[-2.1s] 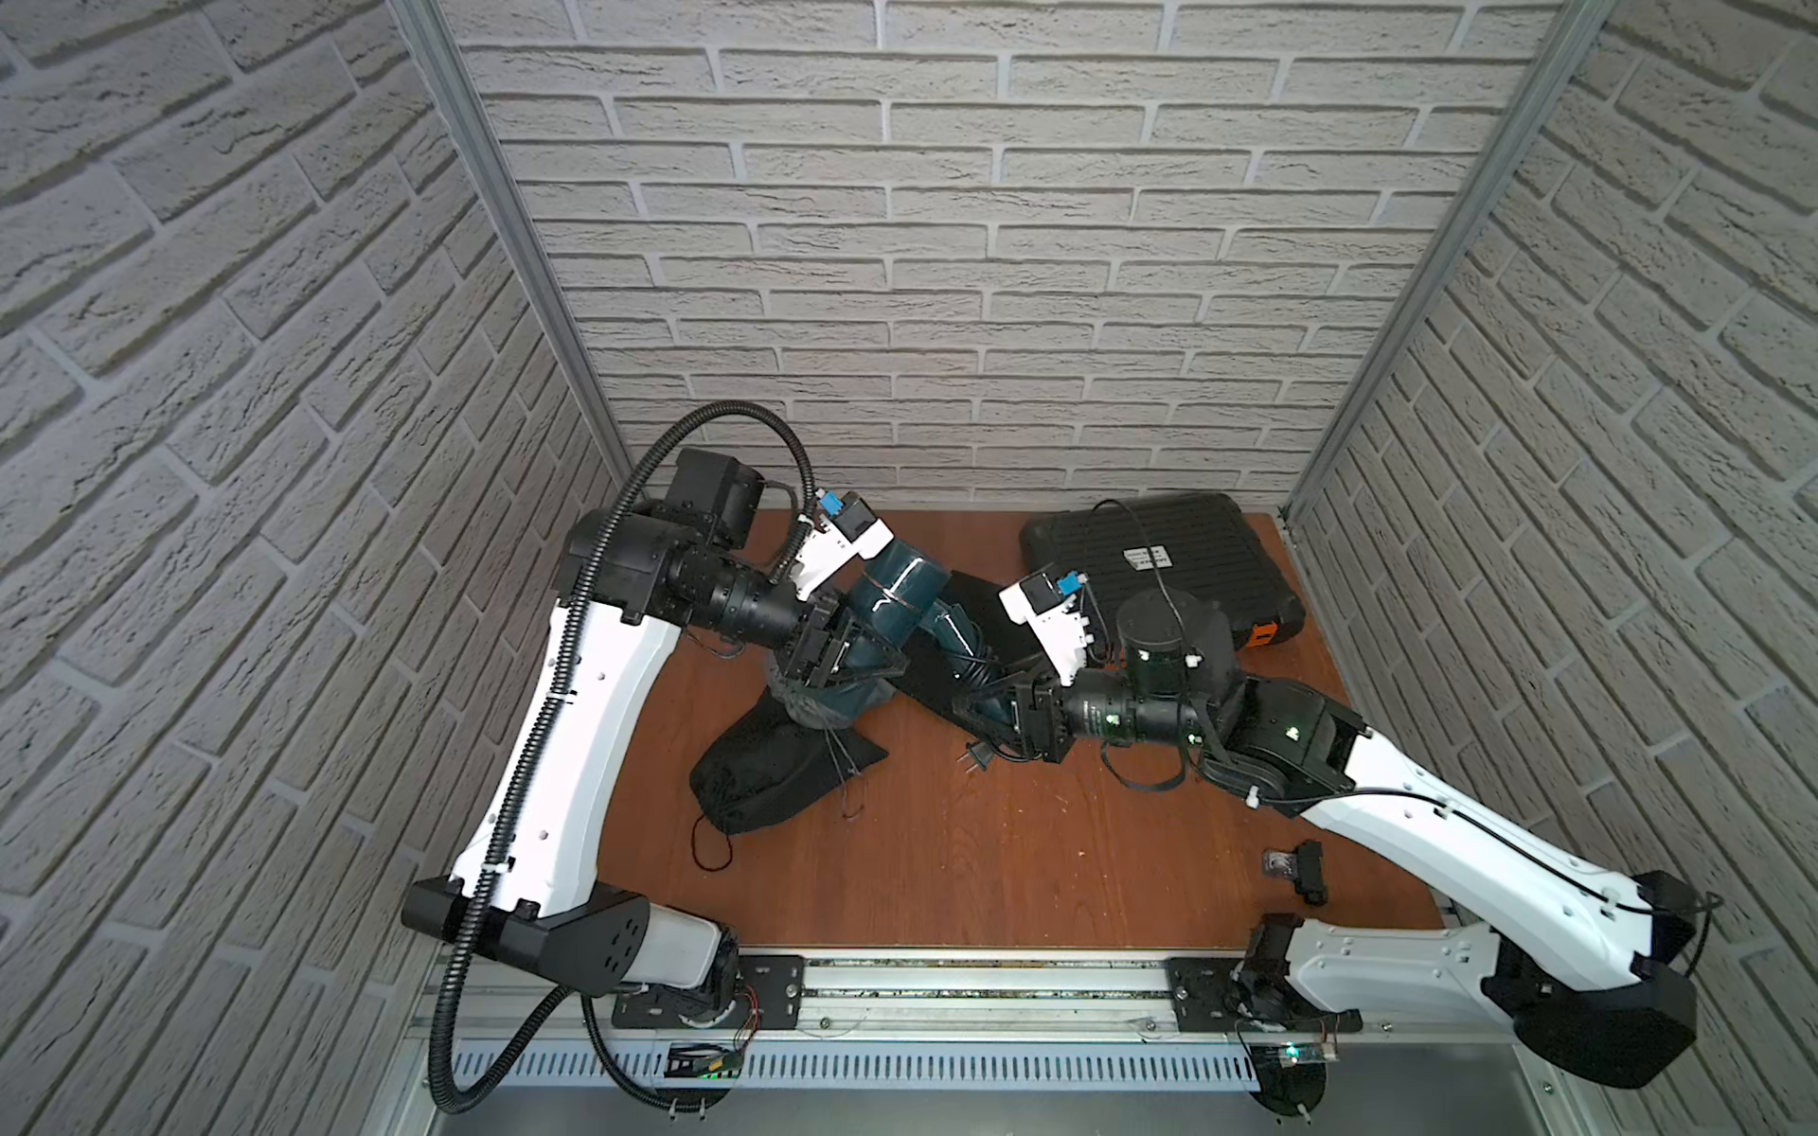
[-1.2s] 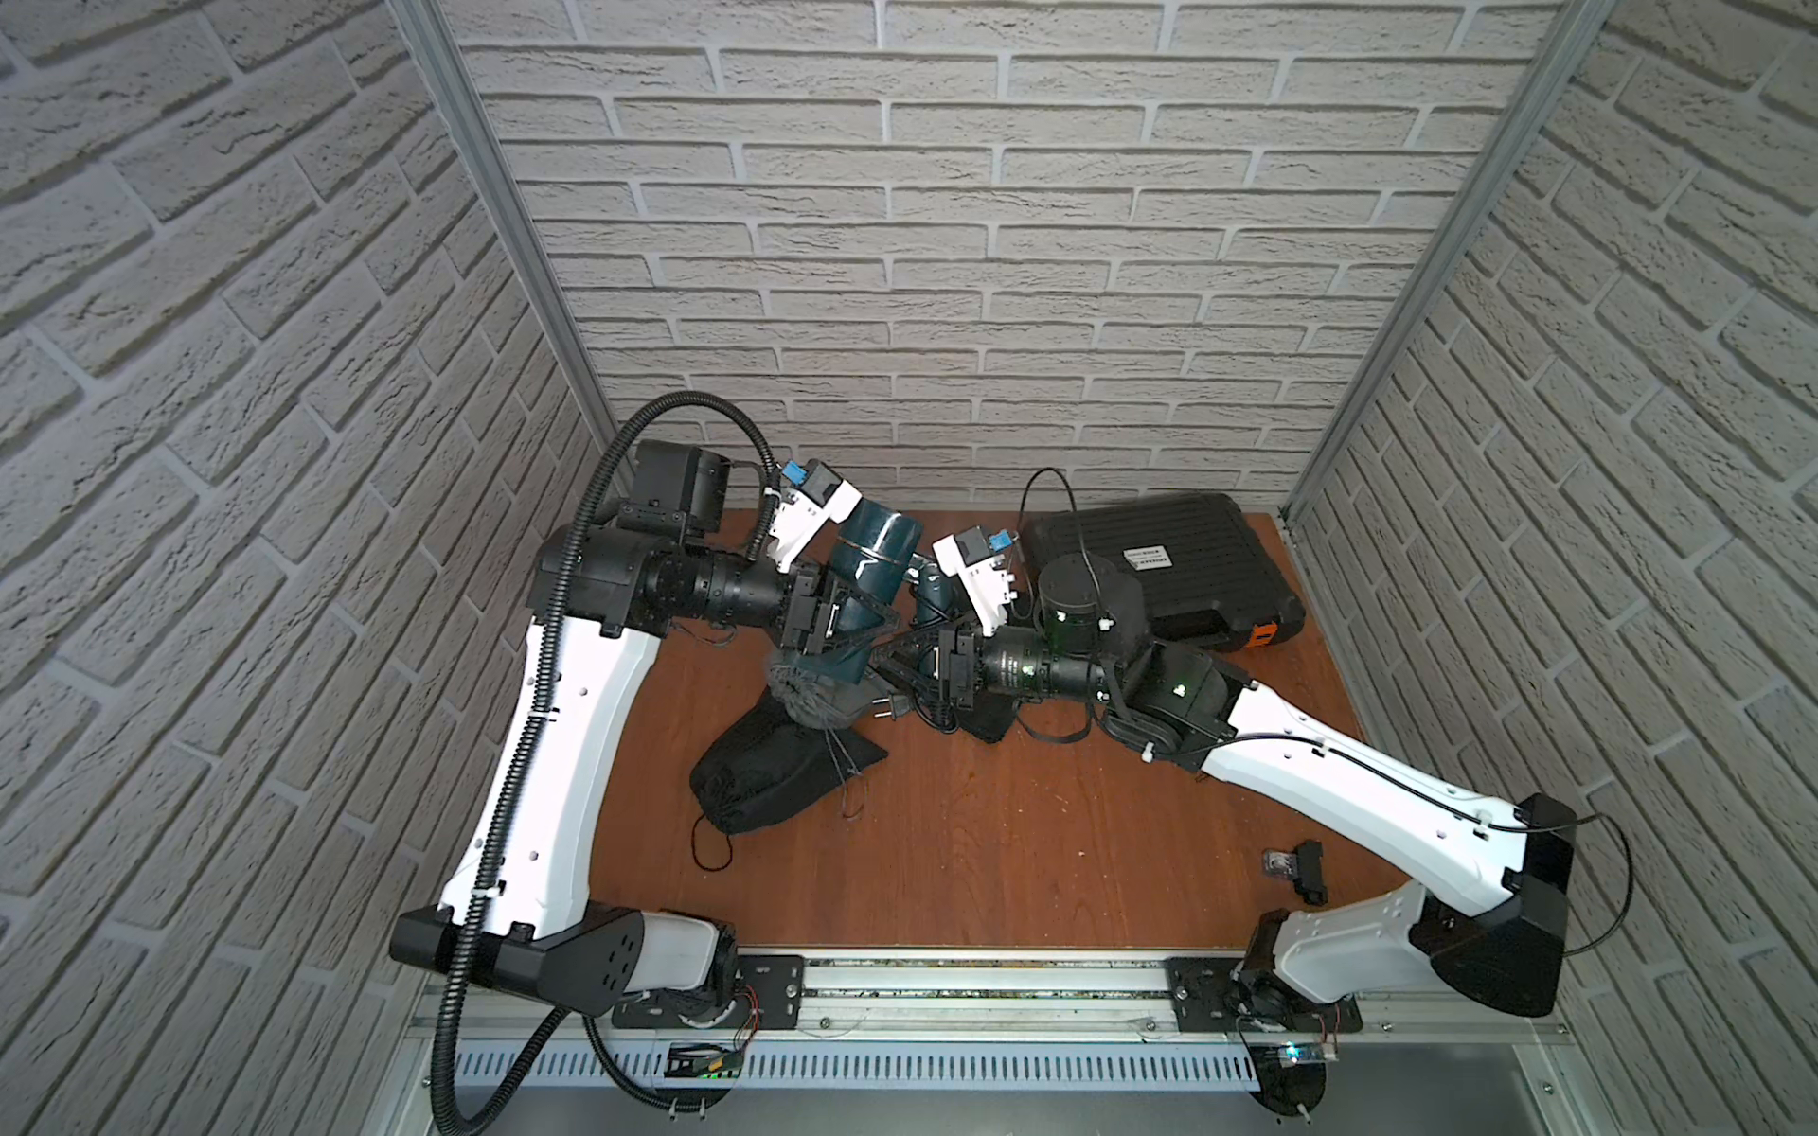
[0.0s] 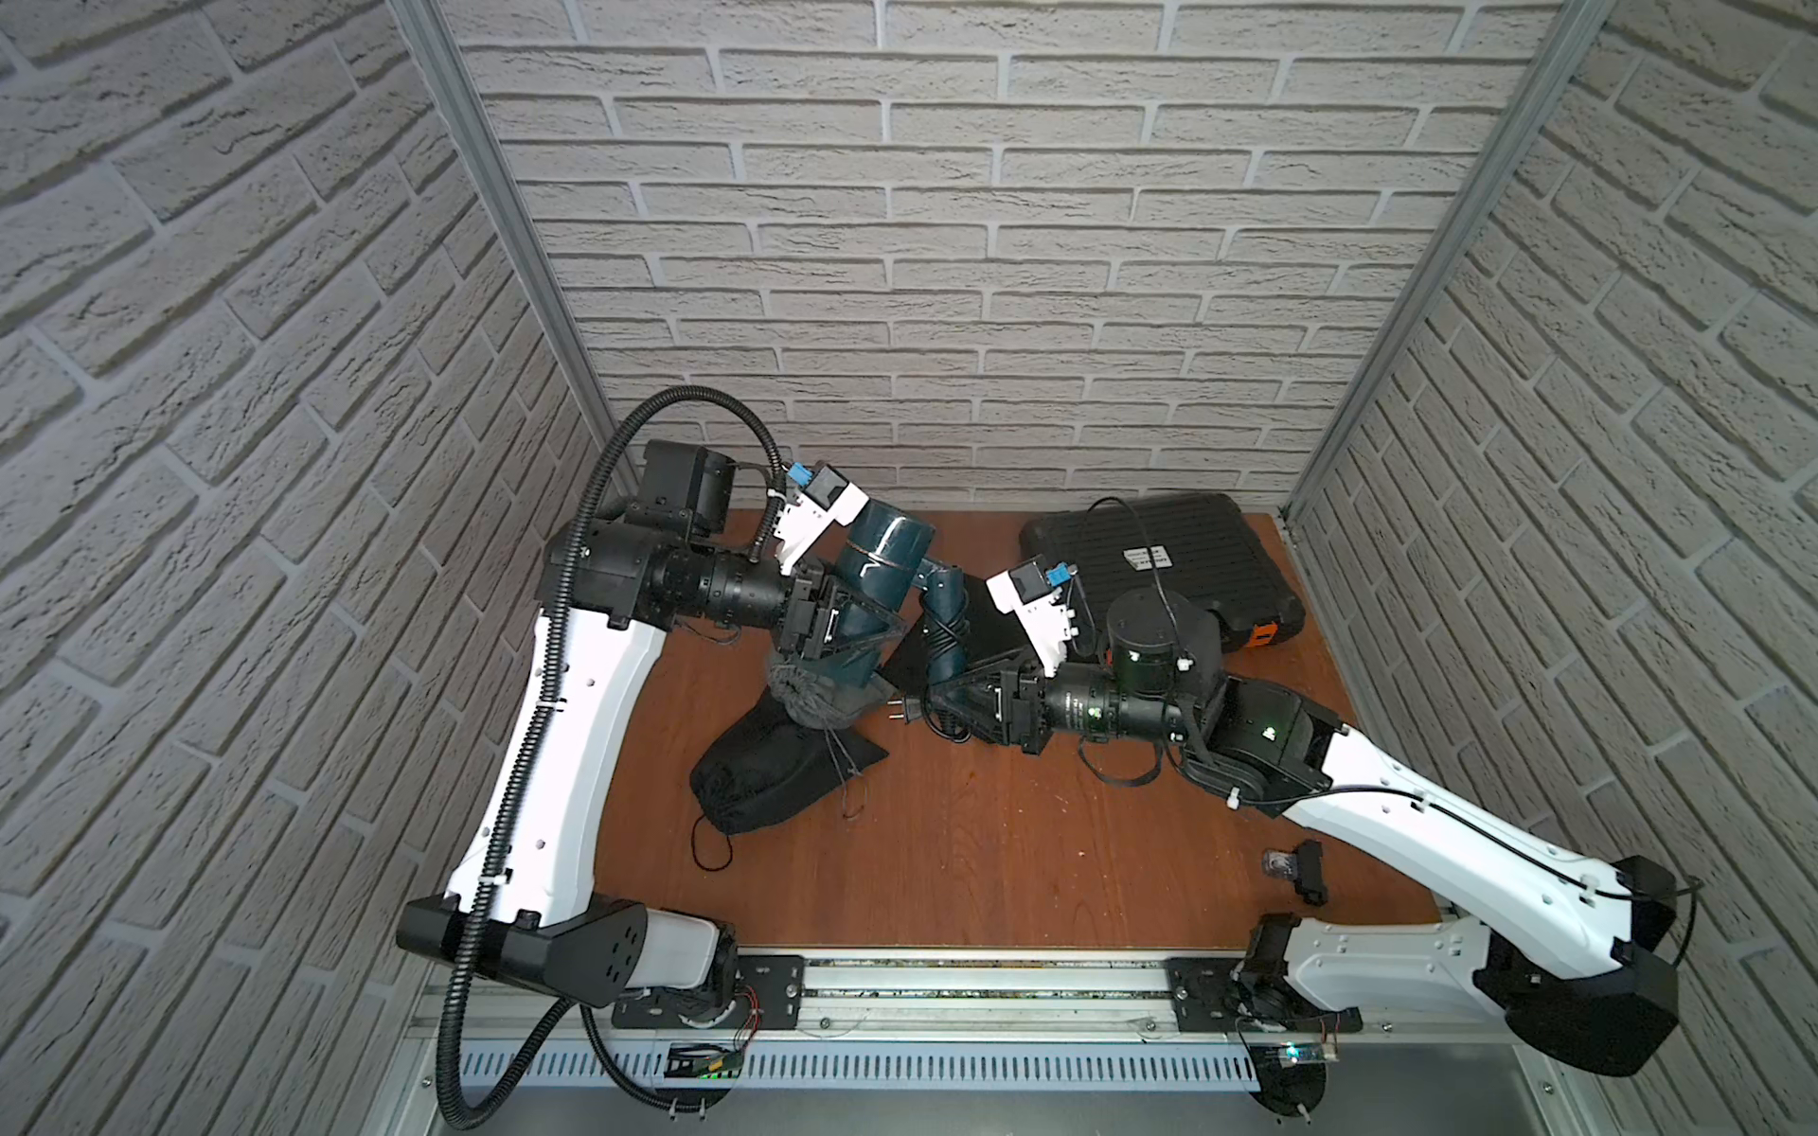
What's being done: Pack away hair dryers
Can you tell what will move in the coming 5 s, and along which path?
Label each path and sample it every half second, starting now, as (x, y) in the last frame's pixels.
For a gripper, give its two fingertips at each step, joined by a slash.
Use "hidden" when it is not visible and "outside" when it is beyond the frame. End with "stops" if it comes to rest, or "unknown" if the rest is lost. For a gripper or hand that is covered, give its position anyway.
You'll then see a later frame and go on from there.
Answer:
teal hair dryer: (892, 605) (881, 599) (881, 594) (879, 590) (877, 587) (874, 584) (875, 595) (924, 603) (1099, 599) (1158, 613) (1203, 624)
left gripper: (898, 608)/(886, 639) (889, 596)/(881, 628) (891, 593)/(882, 624) (892, 590)/(884, 621) (892, 589)/(885, 619) (892, 588)/(886, 617) (895, 586)/(889, 615) (890, 585)/(887, 608) (883, 648)/(866, 673) (910, 685)/(897, 700) (927, 708)/(916, 717)
right gripper: (940, 687)/(937, 710) (898, 662)/(898, 684) (910, 665)/(908, 690) (914, 662)/(910, 687) (904, 648)/(900, 672) (895, 633)/(890, 657) (893, 633)/(888, 656) (944, 642)/(938, 665) (1114, 648)/(1105, 670) (1170, 669)/(1158, 692) (1210, 684)/(1196, 707)

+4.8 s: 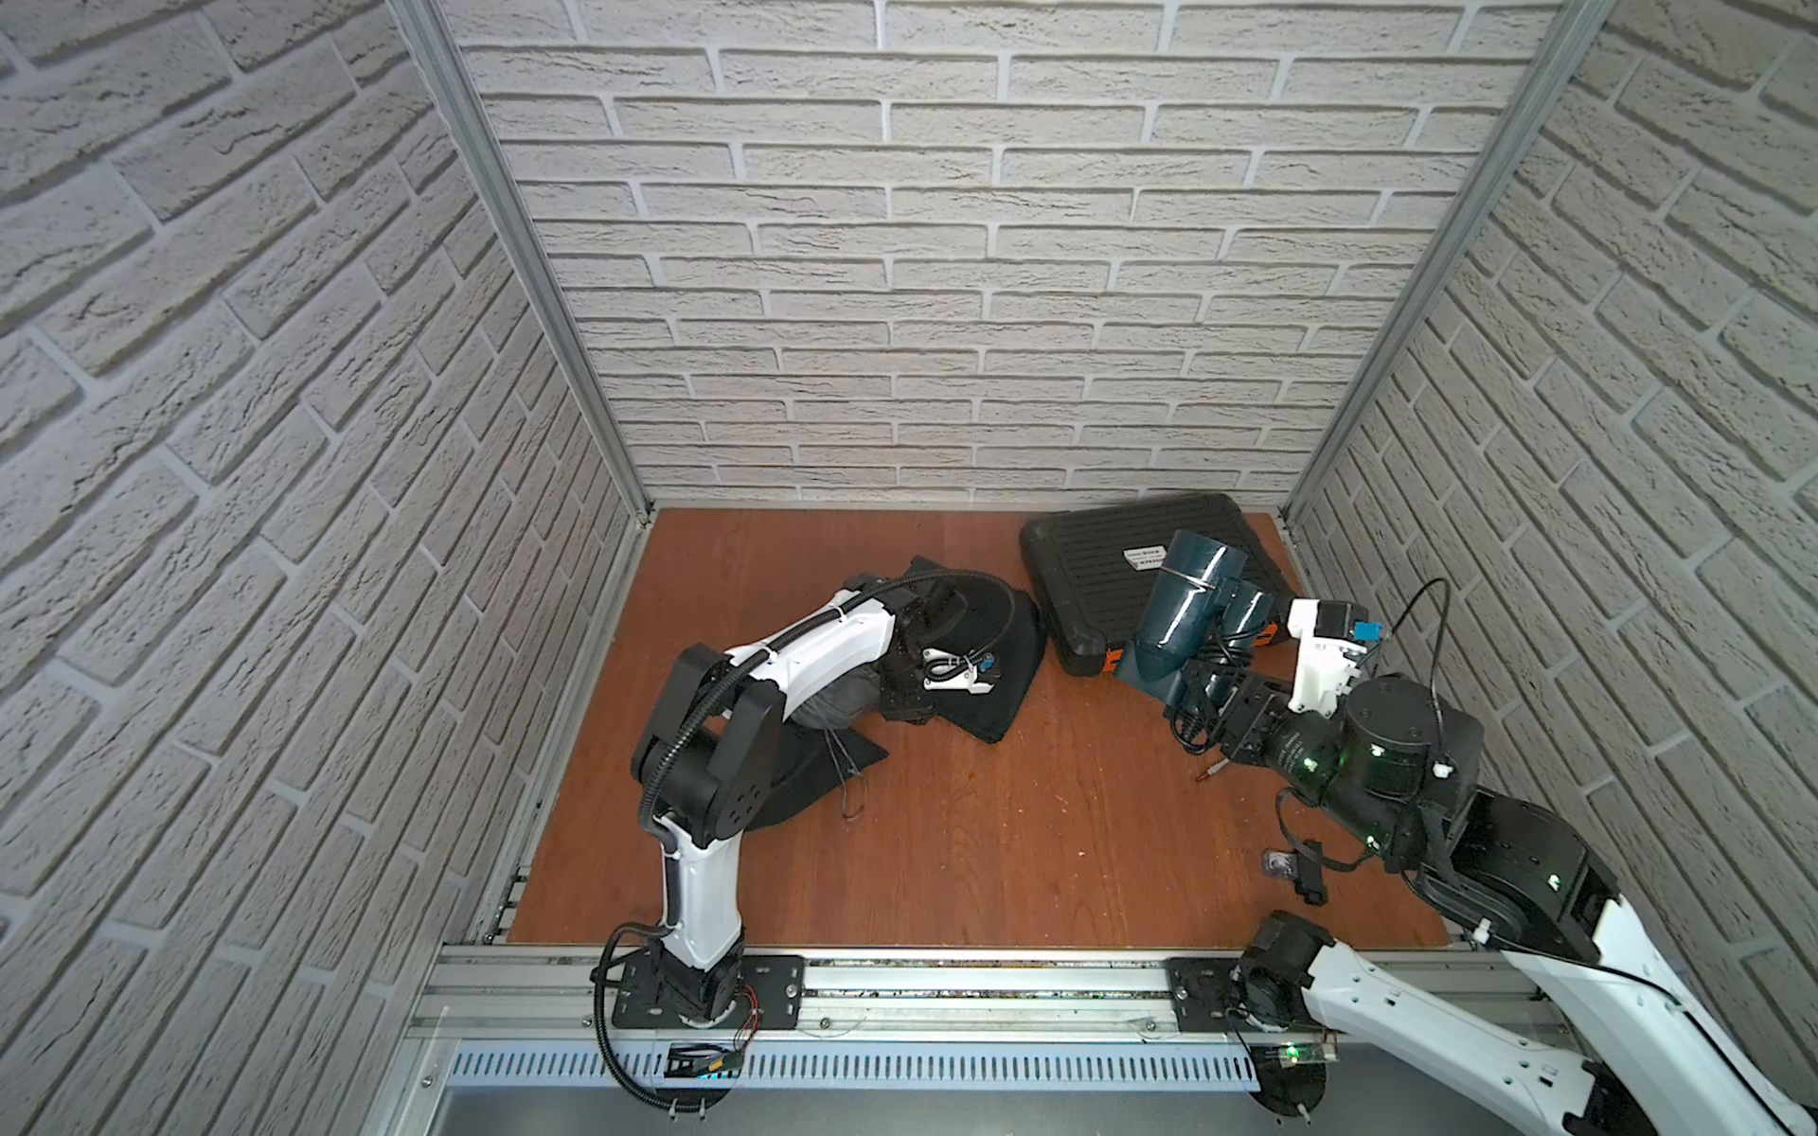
teal hair dryer: (1193, 622) (1219, 628) (1224, 628) (1220, 628) (1204, 628) (1204, 630) (1207, 636) (1183, 653) (1115, 688) (1052, 724) (986, 767)
black drawstring pouch with gold print: (966, 653) (966, 653) (966, 653) (966, 659) (968, 698) (973, 755) (972, 765) (968, 743) (961, 697) (955, 681) (952, 684)
left gripper: (926, 707)/(915, 716) (929, 710)/(918, 719) (928, 703)/(918, 711) (926, 701)/(917, 707) (925, 726)/(917, 731) (931, 772)/(922, 778) (931, 782)/(923, 787) (941, 744)/(933, 749) (957, 659)/(950, 662) (962, 629)/(956, 632) (960, 636)/(954, 639)
right gripper: (1204, 682)/(1190, 704) (1219, 687)/(1204, 710) (1227, 684)/(1213, 707) (1224, 685)/(1210, 708) (1210, 687)/(1199, 710) (1210, 688)/(1199, 711) (1212, 692)/(1201, 715) (1195, 703)/(1186, 727) (1143, 722)/(1140, 747) (1087, 743)/(1088, 768) (1023, 767)/(1026, 792)

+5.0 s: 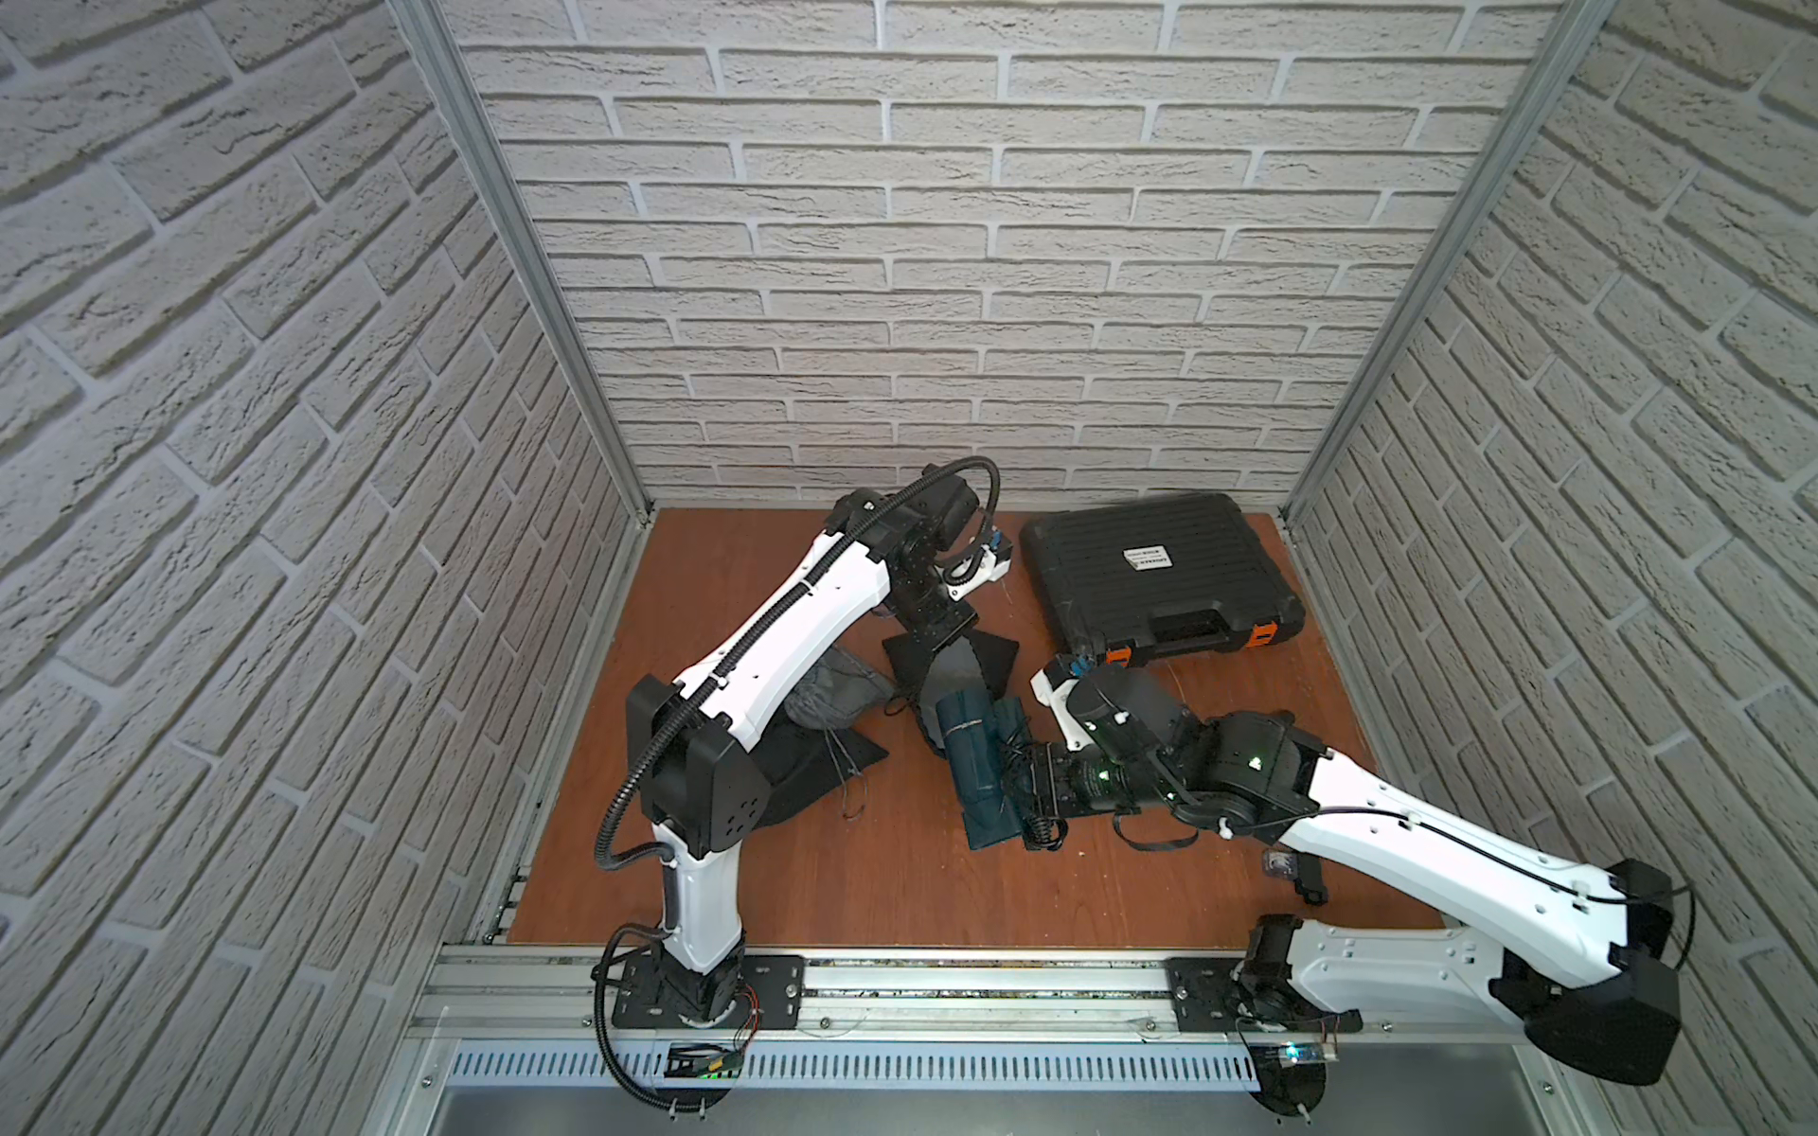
teal hair dryer: (986, 767) (969, 755) (973, 750) (978, 743) (981, 733) (976, 720) (983, 714) (978, 711) (972, 713) hidden (977, 737)
black drawstring pouch with gold print: (952, 684) (954, 679) (954, 688) (956, 696) (961, 703) (965, 707) (974, 702) (965, 700) (965, 721) (973, 741) (955, 726)
left gripper: (960, 636)/(954, 639) (980, 648)/(974, 650) (988, 655)/(983, 658) (991, 666)/(986, 668) (995, 683)/(989, 686) (1001, 709)/(996, 712) (1014, 702)/(1008, 705) (1006, 692)/(1000, 694) (1000, 689)/(995, 692) (988, 675)/(982, 678) (971, 655)/(966, 658)
right gripper: (1023, 767)/(1026, 792) (997, 750)/(1000, 775) (996, 745)/(999, 771) (1001, 740)/(1002, 766) (1008, 734)/(1008, 759) (1011, 729)/(1011, 751) (1024, 723)/(1024, 746) (1019, 719)/(1019, 741) (1012, 711)/(1012, 736) (1022, 703)/(1030, 735) (1023, 711)/(1038, 747)

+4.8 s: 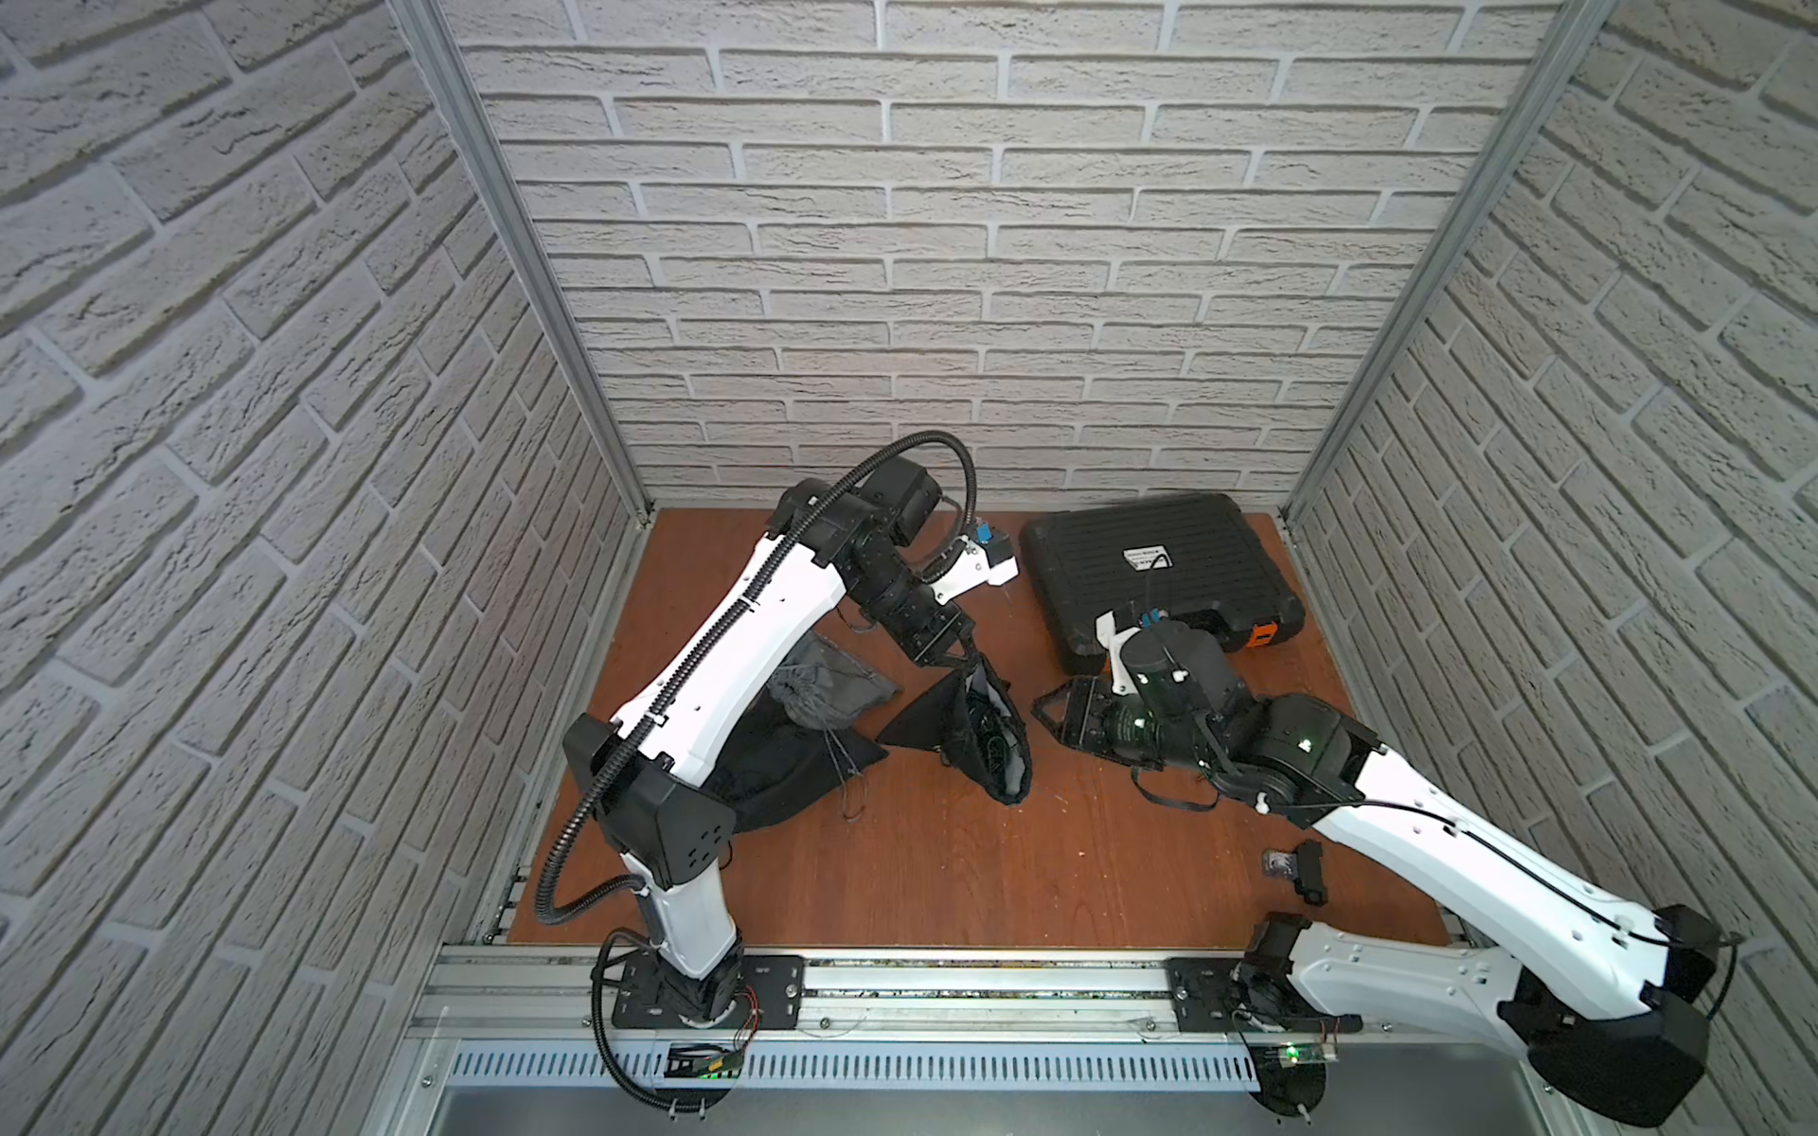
teal hair dryer: (983, 738) (969, 736) (964, 726) (957, 720) (943, 696) (929, 690) (920, 704) (911, 719) (900, 723) stops
black drawstring pouch with gold print: (963, 727) (944, 725) (940, 715) (935, 709) (939, 694) (936, 689) (924, 697) (911, 706) (900, 713) stops
left gripper: (974, 656)/(969, 659) (967, 654)/(962, 657) (952, 644)/(947, 647) (943, 640)/(937, 643) (920, 620)/(914, 623) (902, 618)/(896, 621) (895, 635)/(889, 638) (888, 653)/(882, 655) (856, 675)/(843, 687) (798, 747)/(781, 758) (818, 753)/(804, 764)
right gripper: (1034, 701)/(1054, 738) (1006, 725)/(1014, 760) (998, 734)/(1003, 764) (988, 737)/(991, 756) (991, 711)/(992, 724) (987, 701)/(987, 713) (971, 716)/(971, 727) (955, 730)/(955, 741) (940, 737)/(940, 748) stops

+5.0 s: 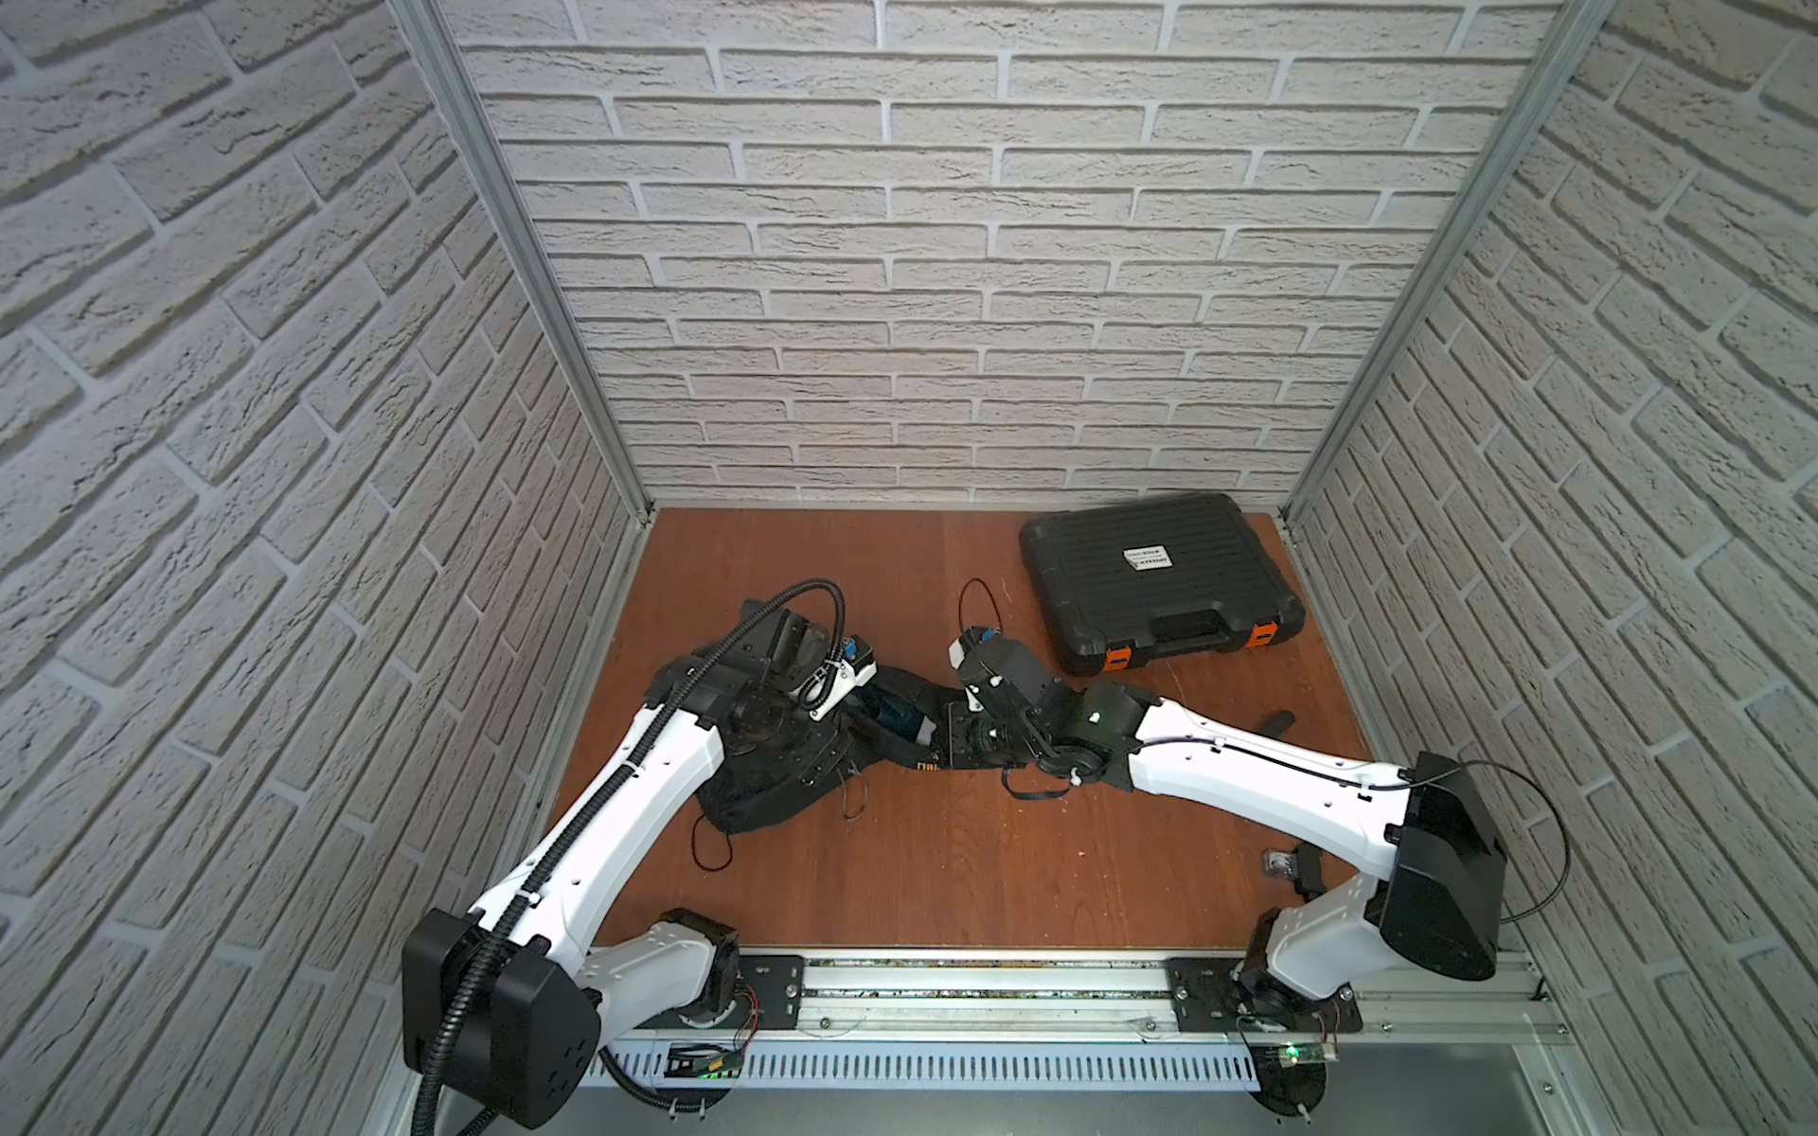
black drawstring pouch with gold print: (898, 716) (898, 713) (899, 718) (901, 721) (905, 721) (903, 721) (901, 721) (906, 719) (912, 716) (910, 710) (926, 689)
left gripper: (818, 753)/(804, 764) (829, 744)/(818, 753) (823, 750)/(813, 757) (818, 755)/(809, 761) (816, 755)/(807, 761) (815, 755)/(807, 761) (813, 753)/(807, 759) (812, 749)/(807, 754) (797, 737)/(791, 742) (789, 690)/(784, 696) (776, 657)/(770, 662)
right gripper: (935, 736)/(935, 747) (937, 733)/(937, 744) (934, 737)/(939, 754) (932, 732)/(941, 752) (932, 683)/(943, 708) (927, 700)/(937, 721) (933, 708)/(937, 719) (948, 693)/(951, 701) (962, 677)/(965, 685) (993, 634)/(996, 641) (1060, 592)/(1063, 599)

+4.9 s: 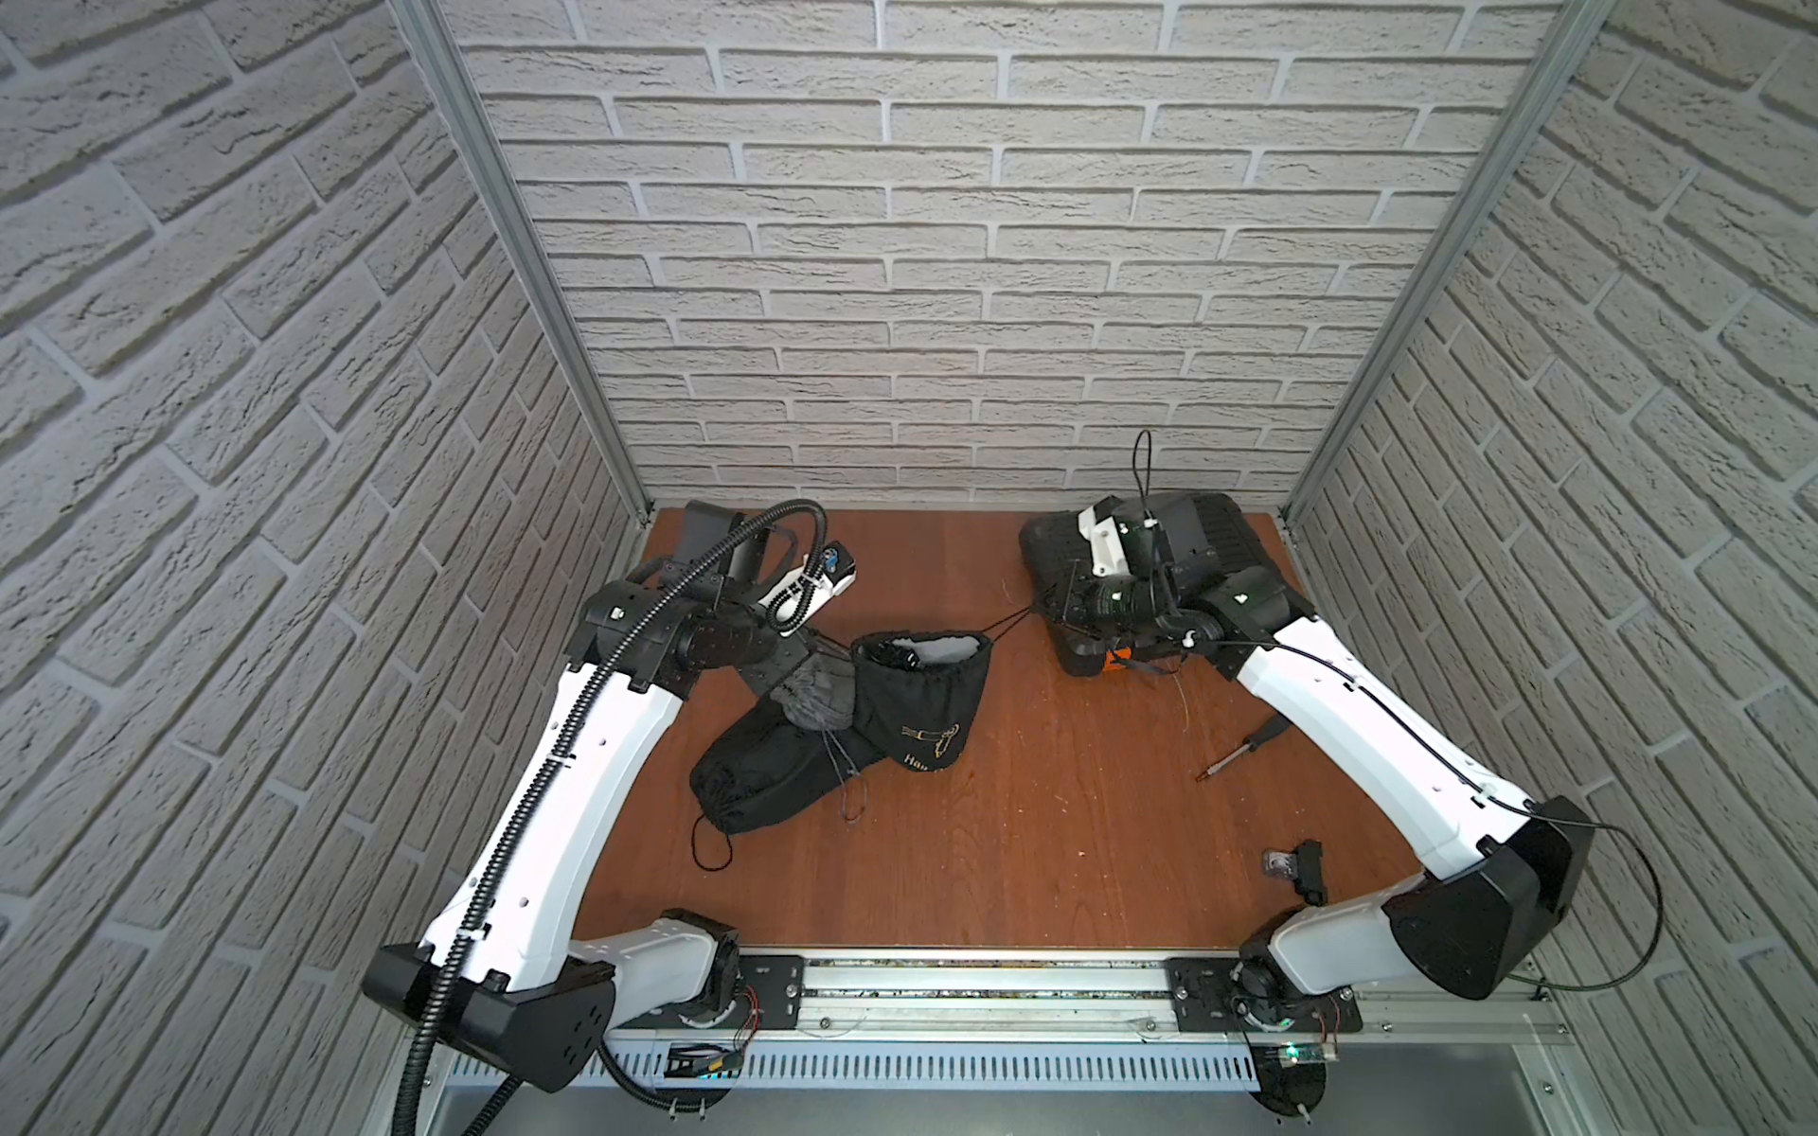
black drawstring pouch with gold print: (918, 696) (960, 662) (974, 656) (980, 662) (980, 662) (982, 659) (987, 658) (990, 667) (976, 682) (945, 705) (927, 706)
left gripper: (778, 659)/(773, 665) (767, 648)/(761, 653) (758, 642)/(753, 648) (750, 639)/(744, 645) (745, 641)/(739, 646) (741, 642)/(736, 648) (738, 643)/(732, 649) (734, 649)/(728, 655) (727, 656)/(721, 662) (730, 660)/(723, 666) (757, 678)/(748, 687)
right gripper: (1042, 599)/(1045, 605) (1131, 565)/(1133, 574) (1159, 565)/(1162, 574) (1199, 574)/(1202, 582) (1208, 583)/(1210, 591) (1219, 591)/(1221, 600) (1229, 596)/(1232, 605) (1239, 596)/(1241, 605) (1225, 597)/(1228, 605) (1146, 606)/(1150, 615) (1024, 642)/(1033, 654)

